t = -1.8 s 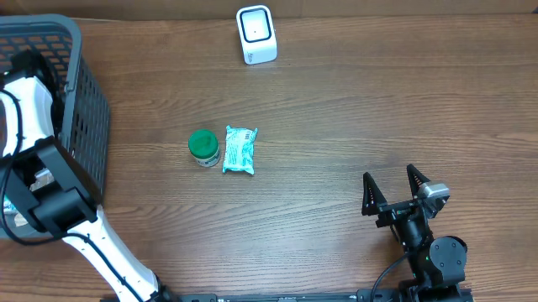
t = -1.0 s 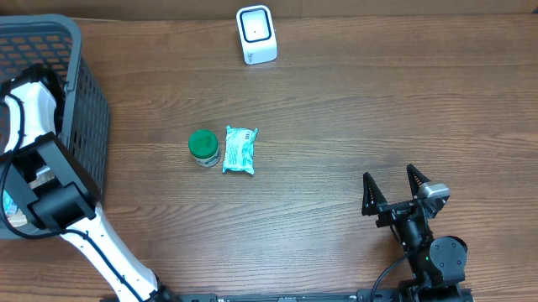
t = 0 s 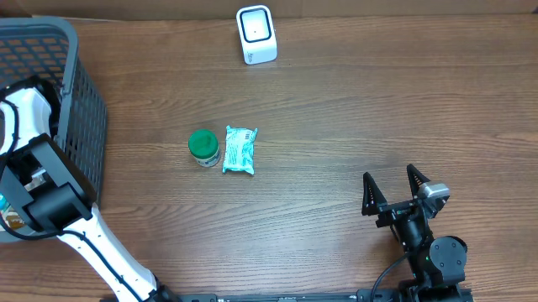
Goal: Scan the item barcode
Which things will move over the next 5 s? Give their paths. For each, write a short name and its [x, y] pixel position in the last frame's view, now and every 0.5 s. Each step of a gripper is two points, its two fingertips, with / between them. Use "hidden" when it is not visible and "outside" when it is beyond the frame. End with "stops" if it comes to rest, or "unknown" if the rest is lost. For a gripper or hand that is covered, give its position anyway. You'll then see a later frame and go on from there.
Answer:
robot's left gripper: [50, 179]/[50, 179] [30, 139]/[30, 139] [12, 144]/[34, 129] [23, 173]/[47, 154] [47, 188]/[70, 171] [54, 179]/[55, 178] [55, 181]/[55, 181] outside/[14, 143] [21, 199]/[52, 176] [25, 196]/[58, 175] [45, 191]/[64, 178]

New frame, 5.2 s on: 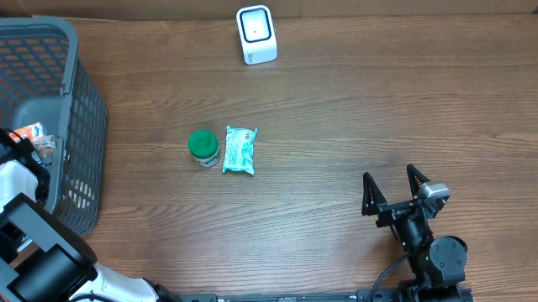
beige and brown snack pouch: [33, 172] [33, 172] [32, 174] [32, 174] [32, 174] [35, 170] [37, 168] [39, 171] [31, 149] [35, 105] [52, 57]
robot's left gripper: [54, 185]/[55, 184] [47, 181]/[47, 181] [24, 144]/[32, 138] [31, 209]/[57, 185] [36, 220]/[70, 191] [43, 215]/[69, 192] [55, 203]/[64, 195] [61, 202]/[62, 201] [41, 186]/[41, 185] [20, 121]/[21, 121] [60, 97]/[60, 96]

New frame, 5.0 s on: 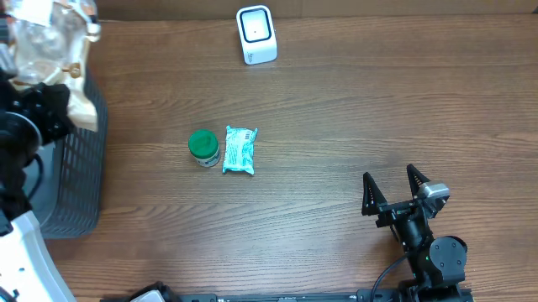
beige and brown snack pouch: [52, 57] [186, 93] [252, 123] [271, 144] stops
robot's left gripper: [60, 97]/[60, 96] [181, 120]/[181, 120] [261, 153]/[261, 153] [269, 175]/[284, 158] [267, 149]/[304, 130] [81, 124]/[126, 87] outside/[13, 108] [9, 162]/[29, 144] [16, 146]/[36, 133] [28, 138]/[49, 128] [22, 146]/[41, 136]

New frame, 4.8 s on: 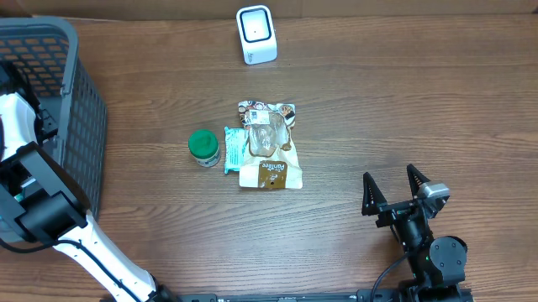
small orange packet: hidden hidden hidden [25, 132] [25, 111] [94, 73] [267, 101] [311, 148] [330, 171] stops
robot's left gripper: [22, 147]/[41, 137] [33, 143]/[37, 141] [40, 152]/[40, 151] [42, 134]/[42, 134] [22, 94]/[22, 94] [125, 83]/[126, 83] [268, 111]/[268, 111] [314, 151]/[314, 151] [314, 154]/[331, 157] [268, 97]/[299, 102] [72, 111]/[123, 85]

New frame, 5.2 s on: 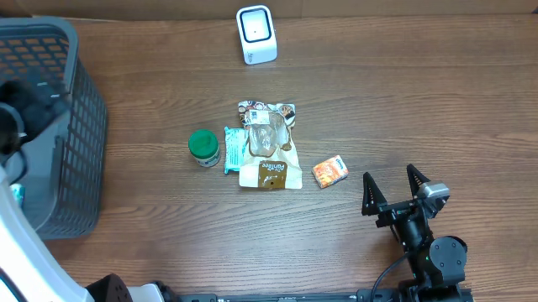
small teal tissue pack: [10, 201] [10, 201] hidden hidden hidden hidden [10, 201] hidden [32, 186] hidden hidden
robot's left gripper: [6, 143]/[49, 99] [7, 167]/[29, 135] [11, 205]/[32, 181] [2, 208]/[21, 190] [5, 212]/[25, 197] [5, 211]/[23, 198] [22, 210]/[23, 210] [46, 156]/[46, 156] [22, 189]/[42, 175] [34, 195]/[41, 189] [38, 191]/[39, 191]

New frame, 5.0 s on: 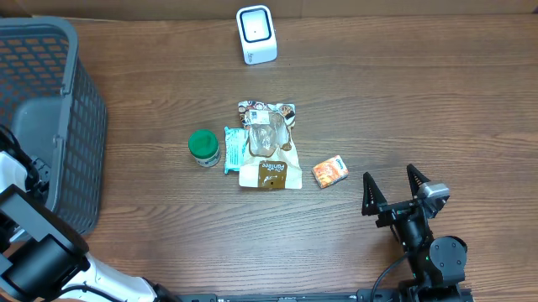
small teal tissue pack: hidden [27, 170] [72, 126] [147, 85] [263, 118] [305, 141] [308, 153] [313, 159] stops
robot's left gripper: [38, 191]/[39, 191] [43, 189]/[43, 188] [39, 110]/[39, 110] [158, 105]/[158, 105] [263, 142]/[263, 142] [298, 158]/[298, 158] [289, 159]/[311, 158] [296, 141]/[301, 141] [317, 132]/[317, 132] [309, 133]/[309, 133] [309, 133]/[309, 133]

